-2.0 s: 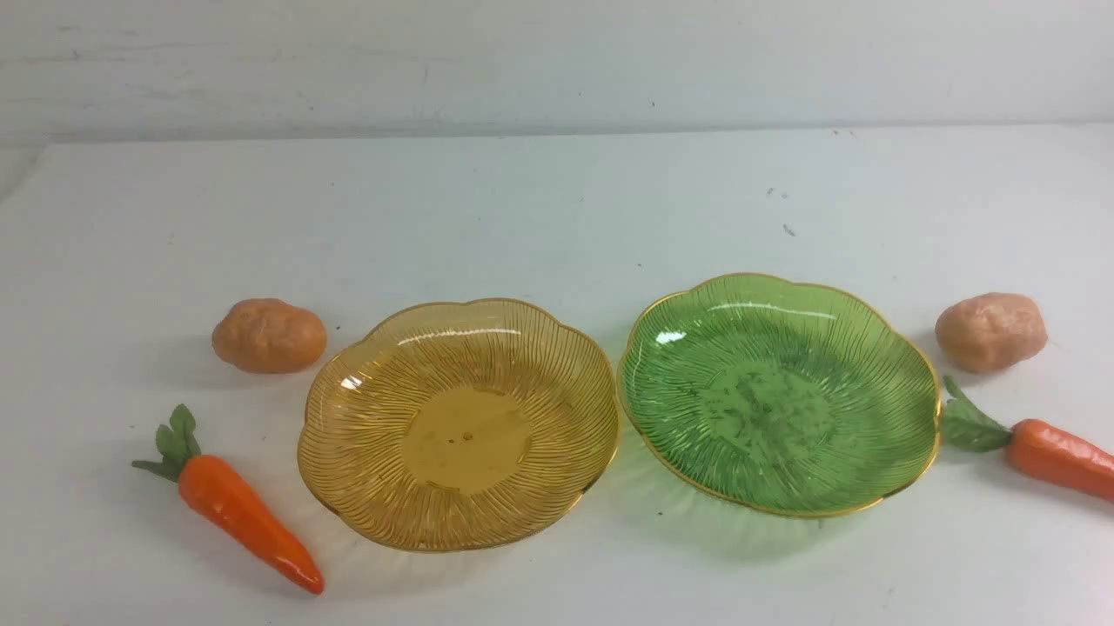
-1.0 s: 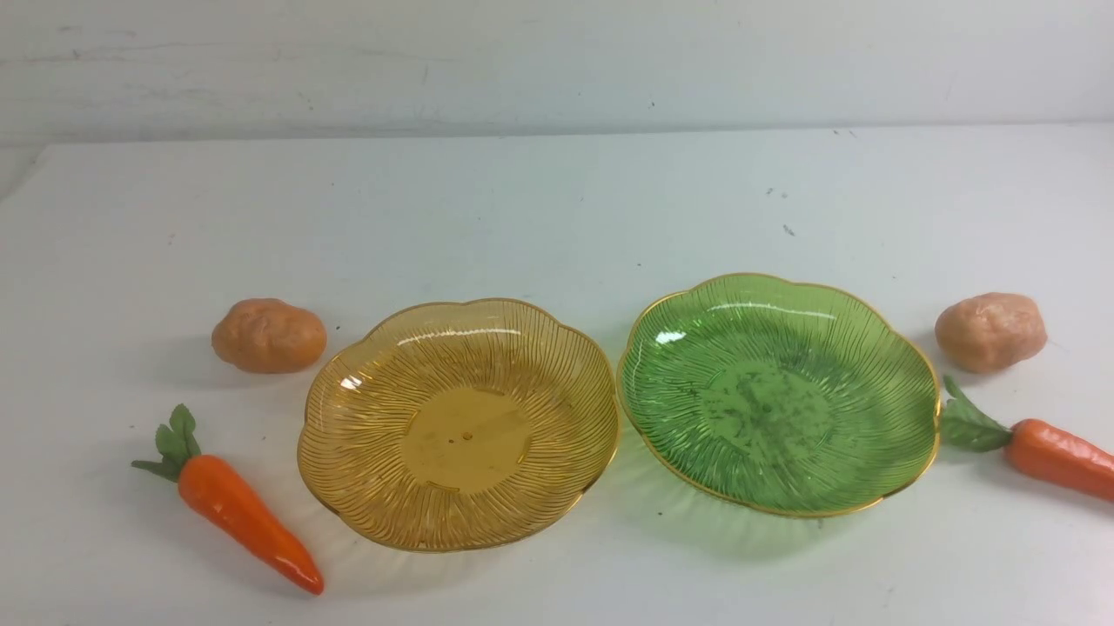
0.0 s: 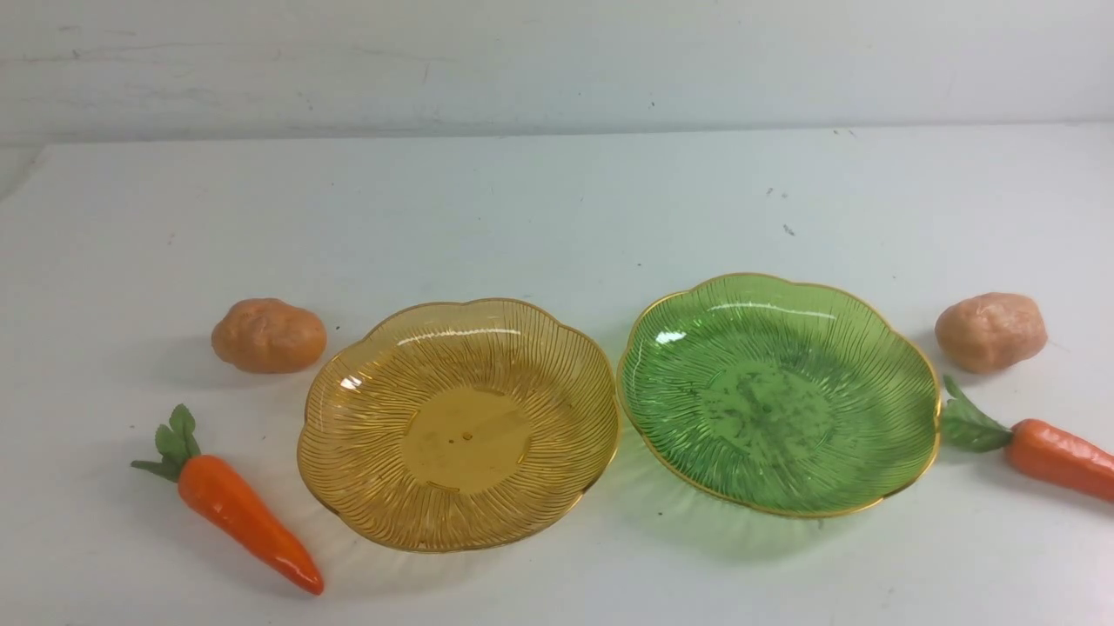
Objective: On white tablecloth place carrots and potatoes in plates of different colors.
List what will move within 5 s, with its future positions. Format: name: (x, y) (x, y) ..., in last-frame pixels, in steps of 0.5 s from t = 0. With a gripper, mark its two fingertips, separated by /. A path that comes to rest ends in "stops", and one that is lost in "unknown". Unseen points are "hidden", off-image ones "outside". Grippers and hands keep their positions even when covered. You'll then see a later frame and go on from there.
orange carrot with green leaves: (1050, 449) (1050, 449) (1050, 449) (1050, 449) (1050, 452) (1064, 398) (875, 285) (754, 386) (756, 385) stops
brown potato: (990, 332) (990, 332) (990, 332) (990, 332) (990, 332) (989, 330) (989, 330) (989, 330) (989, 330) (989, 330) (999, 310)
robot's right gripper: outside outside outside (1108, 569)/outside outside (805, 394)/(863, 388) (910, 333)/(944, 323) (1089, 326)/(1108, 329) (1017, 334)/outside (1011, 339)/(1080, 408) (994, 384)/(1056, 445)

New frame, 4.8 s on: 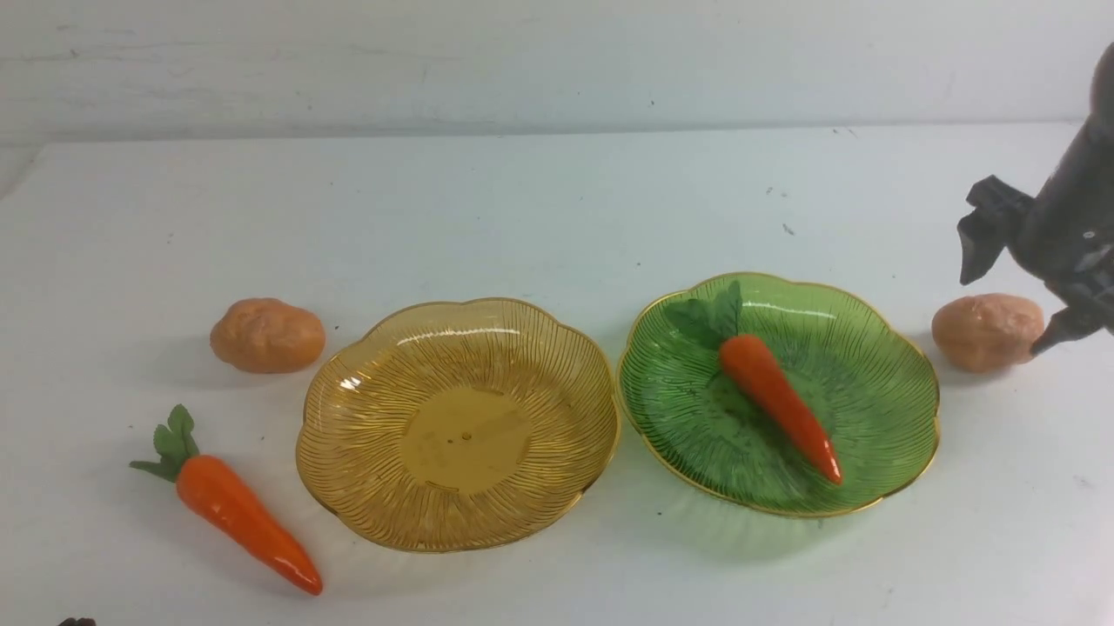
brown potato: (989, 330) (1014, 278) (959, 216) (660, 230) (508, 385) (483, 389) (458, 393) (420, 416) (425, 410) stops
orange carrot with green leaves: (230, 503) (230, 503) (230, 503) (230, 503) (230, 503) (230, 503) (230, 503) (230, 503) (230, 503) (240, 405) (251, 308)
robot's left gripper: outside outside outside outside outside (53, 513)/(53, 513) (196, 548)/(197, 548) (165, 528)/(237, 497) (177, 545)/(222, 530) (373, 300)/(408, 293) (715, 348)/(785, 347)
robot's right gripper: (998, 369)/(1063, 436) (1019, 361)/(1088, 408) (838, 149)/(896, 180) (538, 373)/(600, 343) (662, 130)/(672, 126) outside outside outside outside stops

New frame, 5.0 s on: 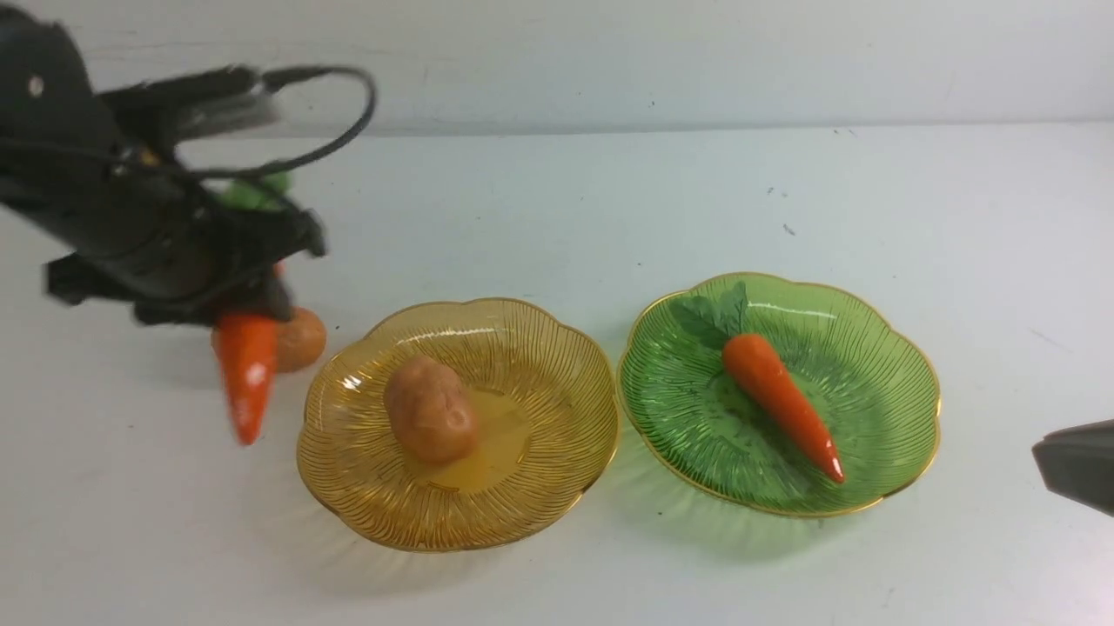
orange carrot with green leaves: (251, 308) (616, 335) (719, 359) (697, 369) stops
brown potato: (268, 336) (268, 336) (268, 336) (268, 336) (268, 336) (256, 341) (193, 318) (218, 309) (209, 320) stops
robot's left gripper: (715, 348)/(785, 347) (582, 238)/(649, 237) (298, 221)/(300, 221) (222, 297)/(288, 275) (238, 370)/(306, 319) (219, 327)/(221, 326) (143, 235)/(145, 235) (143, 243)/(199, 238) (119, 309)/(212, 289) (128, 280)/(215, 274) (130, 283)/(212, 298)
robot's right gripper: outside outside outside outside (1101, 463)/(1101, 463) (1101, 463)/(1101, 463) (1104, 471)/(1104, 471) (1107, 479)/(1107, 479) stops

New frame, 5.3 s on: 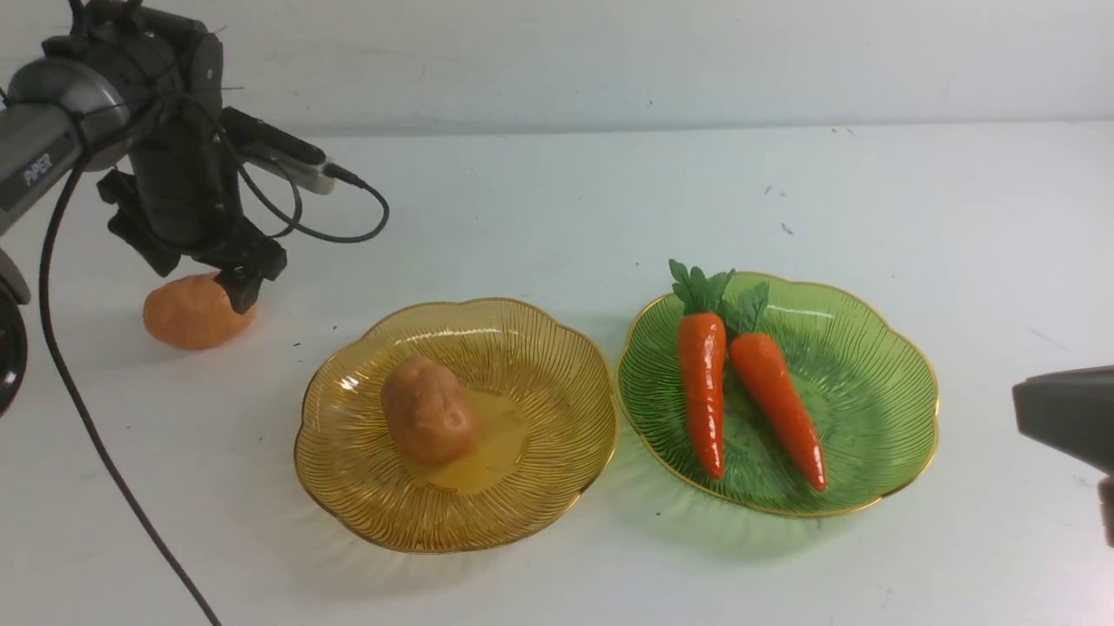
brown potato: (200, 311) (196, 319) (221, 286) (347, 250) (512, 352) (551, 393) (540, 404) (522, 402) (531, 404) stops
robot's left gripper: (174, 269)/(242, 302) (185, 284)/(236, 330) (186, 289)/(220, 319) (348, 246)/(399, 251) (495, 332)/(567, 357) (507, 297)/(531, 306) (506, 253)/(506, 253) (505, 254)/(505, 254) (487, 248)/(487, 248) (459, 214)/(459, 214) (252, 245)/(252, 245)
robot's right gripper: (1108, 486)/(1108, 486) (1109, 486)/(1109, 486) (1109, 485)/(1109, 485) outside outside outside outside outside outside outside outside

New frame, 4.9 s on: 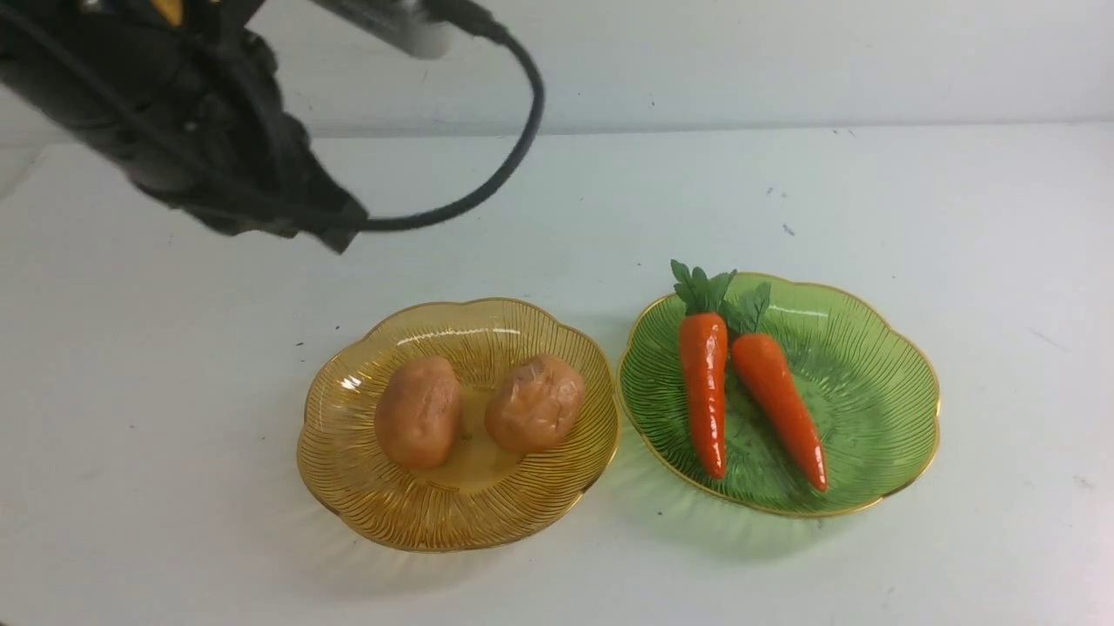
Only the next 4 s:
robot's left gripper: (292, 217)/(292, 217) (31, 605)/(31, 605) (71, 532)/(71, 532) (131, 609)/(131, 609) outside outside stops

